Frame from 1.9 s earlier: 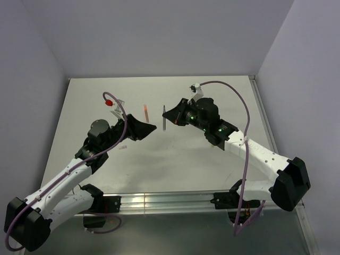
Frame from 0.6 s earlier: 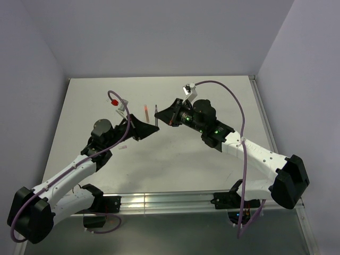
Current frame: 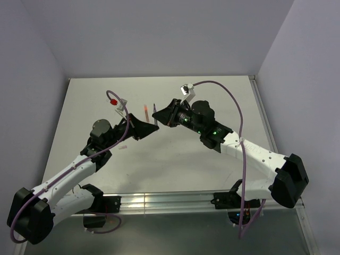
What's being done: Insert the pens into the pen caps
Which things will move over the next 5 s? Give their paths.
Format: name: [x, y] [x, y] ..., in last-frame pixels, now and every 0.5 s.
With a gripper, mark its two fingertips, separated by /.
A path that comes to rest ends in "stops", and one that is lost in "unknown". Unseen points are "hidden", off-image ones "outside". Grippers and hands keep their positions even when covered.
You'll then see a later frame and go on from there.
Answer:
purple pen: [156, 117] [156, 116] [157, 117] [164, 116] [179, 123] [183, 126] [184, 128] stops
robot's left gripper: [158, 126]/[158, 126] [158, 125]/[158, 125] [158, 125]/[158, 125] [146, 128]/[149, 128] [123, 143]/[129, 141] [123, 149]/[129, 142] [125, 146]/[127, 139] [122, 148]/[123, 142] [119, 149]/[120, 143] [121, 146]/[123, 140] [122, 144]/[124, 141]
robot's right gripper: [152, 115]/[154, 115] [149, 120]/[152, 120] [150, 120]/[151, 120] [159, 118]/[160, 119] [176, 125]/[177, 125] [178, 129]/[179, 129] [179, 130]/[180, 130] stops

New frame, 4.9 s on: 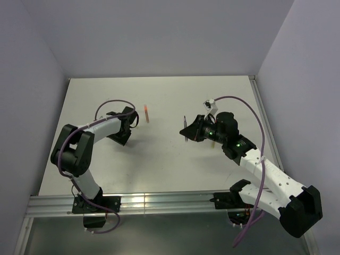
purple pen: [185, 129] [185, 130] [176, 127] [166, 119] [163, 115] stops
translucent purple pen cap: hidden [125, 142] [137, 114] [151, 95] [156, 95] stops
robot's left gripper: [122, 144]/[124, 141] [123, 143]/[124, 143] [138, 109]/[138, 108] [153, 92]/[154, 92] [156, 93]/[156, 93] [158, 94]/[158, 94] stops
robot's right gripper: [180, 132]/[182, 131] [181, 131]/[182, 131] [174, 132]/[174, 132] [158, 121]/[159, 120] stops

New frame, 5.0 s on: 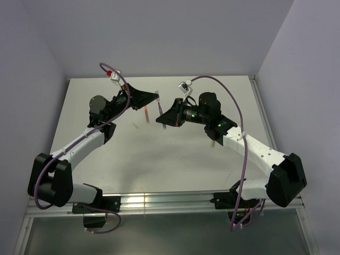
purple pen: [161, 116] [162, 116] [162, 116] [165, 114] [167, 115] [167, 118] [167, 121] [168, 122] [168, 124] [169, 125] [170, 127]
translucent purple pen cap: [158, 96] [158, 97] [159, 98] [162, 100] [164, 101] [165, 105] [165, 108] [165, 110] [166, 111] [167, 113] [168, 114]
robot's left gripper: [158, 95]/[158, 95] [158, 95]/[158, 95] [159, 96]/[159, 96] [163, 99]/[163, 99] [167, 100]/[167, 100] [164, 106]/[164, 106] [166, 109]/[166, 109] [167, 110]/[167, 110] [168, 111]/[168, 111] [169, 114]/[169, 114] [170, 114]/[170, 115]
robot's right gripper: [156, 120]/[157, 120] [156, 120]/[157, 120] [157, 120]/[158, 120] [159, 117]/[160, 117] [162, 117]/[163, 117] [161, 122]/[162, 121] [162, 125]/[163, 124] [163, 125]/[163, 125] [163, 127]/[163, 126] [164, 129]/[165, 128] [165, 130]/[165, 129]

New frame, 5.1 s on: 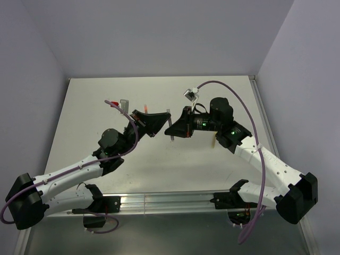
purple pen: [171, 127] [172, 128] [174, 128] [176, 127] [177, 122] [178, 105] [168, 102] [164, 109] [164, 113] stops
translucent purple pen cap: [168, 114] [169, 115] [171, 116] [173, 115] [174, 110] [178, 93] [168, 91] hidden hidden hidden [162, 107]
robot's left gripper: [170, 115]/[170, 115] [171, 116]/[171, 116] [173, 117]/[173, 117] [175, 117]/[175, 117] [172, 111]/[174, 111] [138, 81]/[151, 79] [111, 85]/[125, 78] [115, 93]/[128, 88] [118, 96]/[131, 91] [120, 98]/[133, 94] [121, 99]/[134, 95]
robot's right gripper: [165, 130]/[166, 130] [166, 131]/[167, 130] [168, 131]/[169, 130] [171, 130]/[172, 130] [171, 126]/[171, 126] [173, 108]/[174, 108] [164, 105]/[166, 105] [163, 114]/[165, 114] [163, 116]/[166, 115] [163, 115]/[167, 114] [178, 109]/[183, 109]

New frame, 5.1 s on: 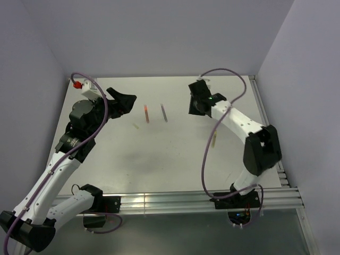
yellow pen: [214, 139] [214, 139] [214, 139] [214, 139] [214, 139] [195, 128] [164, 116] [151, 117] [145, 117] [143, 116] [142, 116]
robot's left gripper: [121, 100]/[134, 96] [123, 105]/[137, 101] [125, 106]/[139, 103] [128, 108]/[141, 104] [129, 109]/[142, 105] [131, 108]/[140, 105] [137, 107]/[143, 105] [140, 111]/[146, 110] [141, 111]/[146, 110] [143, 110]/[145, 109] [142, 109]/[142, 109]
robot's right gripper: [191, 112]/[196, 113] [210, 140]/[214, 142] [212, 137]/[216, 139] [212, 138]/[217, 141] [213, 141]/[215, 142] [204, 133]/[204, 133] [162, 123]/[162, 123] [149, 119]/[149, 119] [146, 119]/[146, 119] [144, 121]/[144, 121] [142, 120]/[143, 120]

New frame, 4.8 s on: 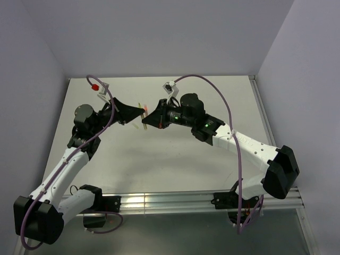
yellow pen: [142, 116] [142, 117] [143, 117] [144, 118] [154, 115] [171, 114] [182, 118] [182, 122] [182, 123] [181, 123] [174, 124]
translucent yellow pen cap: [135, 126] [135, 126] [135, 126] [135, 126] [135, 126] [135, 126] hidden hidden hidden hidden [141, 105]
robot's left gripper: [144, 110]/[144, 110] [142, 109]/[142, 109] [145, 111]/[145, 111] [145, 111]/[145, 111] [142, 110]/[146, 109] [124, 113]/[129, 109] [131, 126]/[137, 121] [132, 127]/[138, 122] [132, 127]/[135, 125] [134, 125]/[134, 125] [143, 95]/[143, 94]
robot's right gripper: [143, 121]/[143, 121] [140, 120]/[142, 119] [138, 121]/[140, 120] [138, 121]/[139, 121] [144, 122]/[145, 121] [170, 113]/[171, 113] [178, 122]/[179, 122] [177, 124]/[178, 124] [177, 126]/[178, 126] [177, 125]/[178, 125] [163, 128]/[164, 127]

